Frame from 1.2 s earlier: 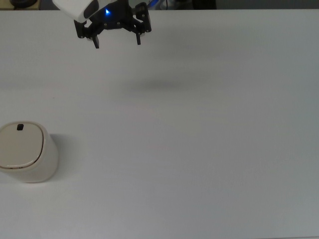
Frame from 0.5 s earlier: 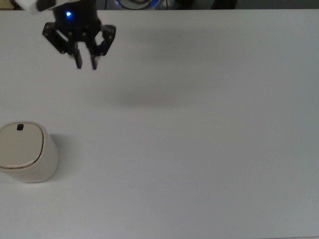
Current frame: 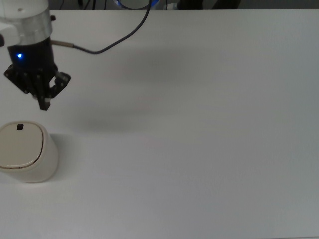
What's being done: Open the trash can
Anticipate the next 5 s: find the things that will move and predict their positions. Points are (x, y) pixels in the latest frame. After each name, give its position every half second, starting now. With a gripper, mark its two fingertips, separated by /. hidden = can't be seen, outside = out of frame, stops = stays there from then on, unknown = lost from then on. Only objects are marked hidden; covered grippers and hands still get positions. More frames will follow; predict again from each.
cream trash can lid: (19, 145) (19, 145) (18, 145) (12, 152) (11, 154) stops
gripper: (46, 109)/(46, 109) (23, 135)/(23, 135) (20, 135)/(20, 136) (19, 122)/(19, 122) (54, 85)/(57, 85) (92, 64)/(96, 64) (82, 56)/(107, 58) (71, 53)/(111, 55) (74, 52)/(114, 54) (81, 52)/(120, 53) (82, 52)/(121, 54)

